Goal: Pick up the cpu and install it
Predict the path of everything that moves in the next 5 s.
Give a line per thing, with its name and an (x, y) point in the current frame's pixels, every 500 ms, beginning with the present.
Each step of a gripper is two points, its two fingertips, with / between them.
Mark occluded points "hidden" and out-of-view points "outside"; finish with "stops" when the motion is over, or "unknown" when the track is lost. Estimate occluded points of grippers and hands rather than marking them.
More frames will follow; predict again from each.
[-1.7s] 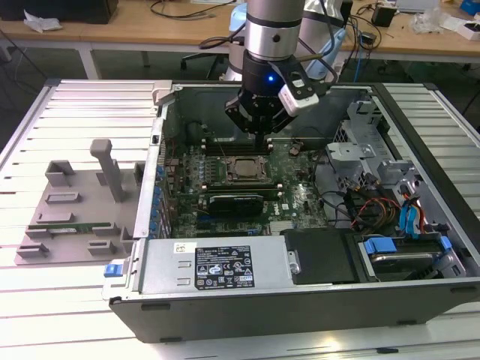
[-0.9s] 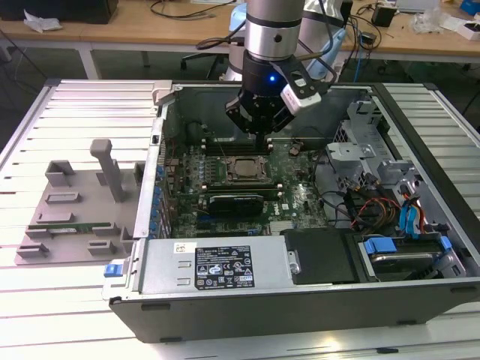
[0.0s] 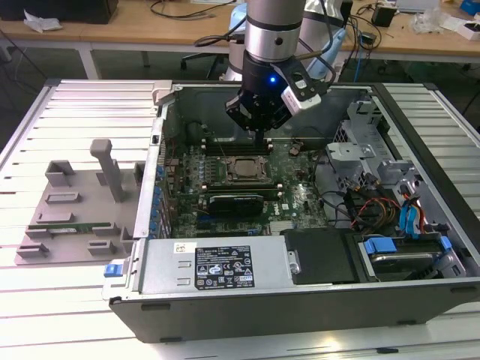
gripper: (257, 146)/(256, 146) (257, 146)/(256, 146) (253, 146)/(252, 146) (248, 146)/(248, 146) (243, 146)/(242, 146) (240, 146)/(239, 146) (237, 146)/(237, 146) (235, 146)/(235, 146) (234, 146)/(233, 146) stops

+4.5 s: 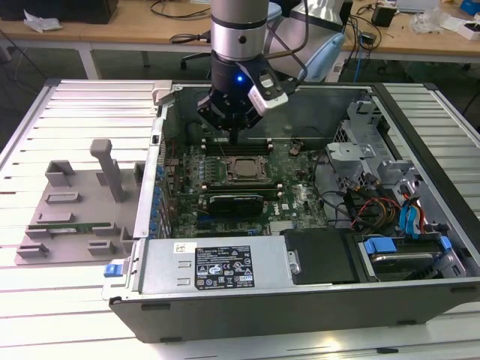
metal CPU socket lever: (220, 146) (220, 146) (220, 146) (220, 146) (220, 146) (220, 146) (221, 146) (223, 145) (226, 145) (233, 147) (241, 150)
gripper: (232, 146)/(232, 146) (231, 146)/(230, 146) (226, 144)/(226, 144) (216, 140)/(216, 140) (209, 135)/(208, 135) (208, 138)/(208, 138) (210, 139)/(210, 139) (215, 139)/(214, 139) (220, 139)/(220, 139) (225, 139)/(224, 139) (228, 139)/(227, 139)

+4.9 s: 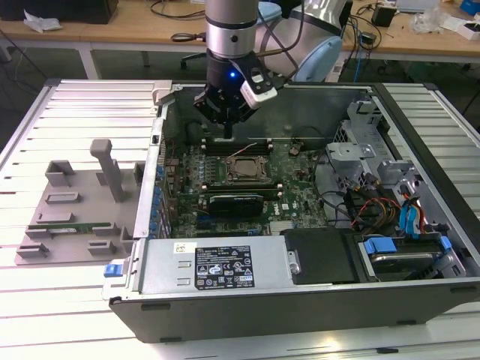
gripper: (227, 139)/(227, 139) (230, 139)/(230, 139) (230, 139)/(230, 139) (230, 142)/(230, 142) (230, 142)/(230, 142) (230, 145)/(230, 145) (230, 146)/(230, 146) (230, 147)/(230, 147) (230, 150)/(229, 150) stops

